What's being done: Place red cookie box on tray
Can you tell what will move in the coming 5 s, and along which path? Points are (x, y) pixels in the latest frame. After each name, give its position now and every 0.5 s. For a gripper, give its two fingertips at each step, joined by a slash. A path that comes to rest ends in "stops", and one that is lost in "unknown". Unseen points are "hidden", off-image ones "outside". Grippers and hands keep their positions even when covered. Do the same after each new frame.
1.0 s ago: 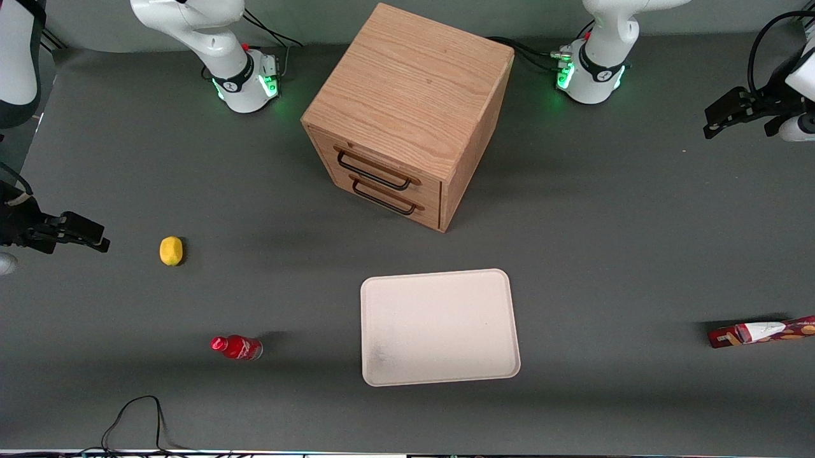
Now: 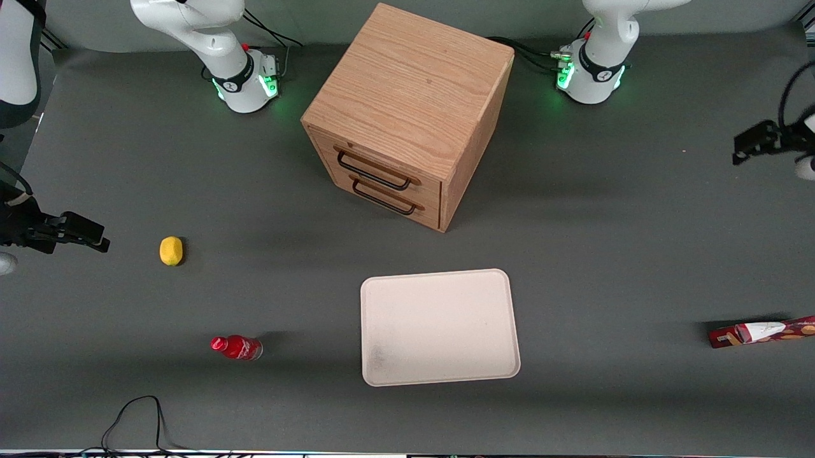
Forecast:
red cookie box: (765, 332) (765, 332) (765, 332) (765, 332) (765, 332) (765, 334) (765, 335) (748, 282) (621, 265) (518, 297) (509, 304)
gripper: (735, 162)/(793, 167) (795, 237)/outside (814, 276)/outside (784, 304)/(804, 344) (771, 311)/(787, 340) (778, 330)/(779, 332) (776, 326)/(777, 328) (751, 277)/(752, 278) (622, 262)/(624, 262) (517, 294)/(519, 293) (498, 306)/(500, 306)

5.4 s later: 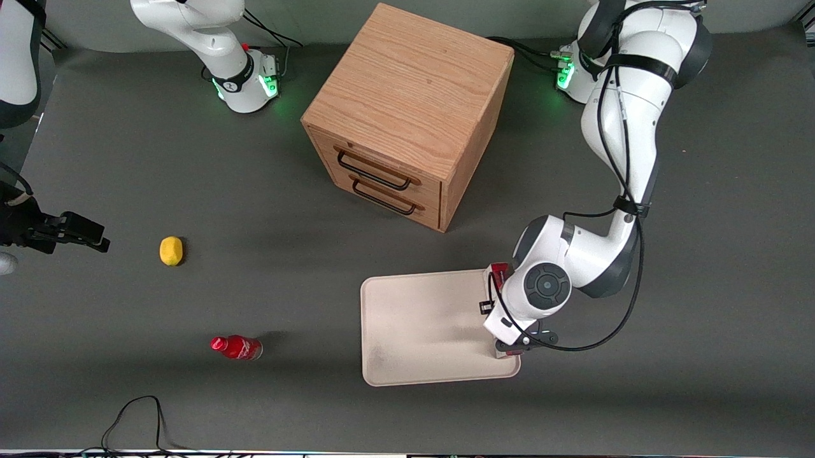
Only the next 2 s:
gripper: (499, 308)/(505, 307) (491, 315)/(525, 310) (578, 301)/(623, 294) (697, 208)/(752, 206) (706, 142)/(762, 139)

